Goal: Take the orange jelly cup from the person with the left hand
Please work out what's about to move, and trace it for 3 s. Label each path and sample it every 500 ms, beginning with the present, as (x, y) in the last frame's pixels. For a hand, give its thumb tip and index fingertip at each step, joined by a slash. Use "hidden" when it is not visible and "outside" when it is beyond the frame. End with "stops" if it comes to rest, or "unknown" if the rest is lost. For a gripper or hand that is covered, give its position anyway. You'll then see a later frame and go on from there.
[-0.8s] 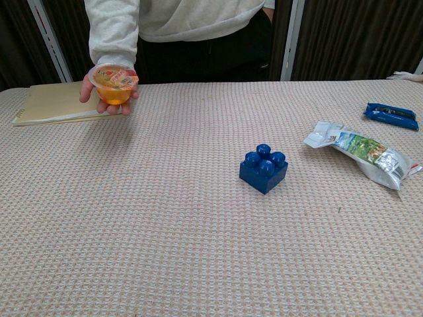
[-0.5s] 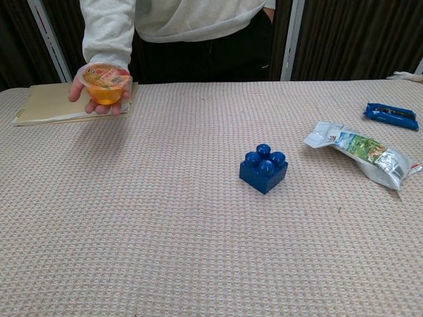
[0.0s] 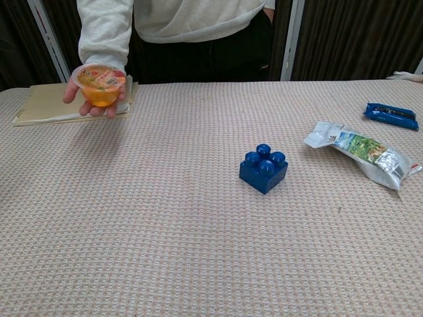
orange jelly cup: (99, 85) (98, 83) (97, 81) (102, 88) (104, 83) (67, 103) (28, 162)
left robot hand: outside (82, 93)/(103, 40) (105, 94)/(119, 57) (118, 98)/(124, 71) (120, 91)/(126, 71) (79, 114)/(91, 93) (34, 177)/(52, 154)
human hand: (67, 101)/(83, 114) (63, 101)/(82, 113) (60, 101)/(81, 114) (68, 107)/(93, 124) (70, 109)/(96, 127) (72, 110)/(100, 127) (73, 110)/(103, 127)

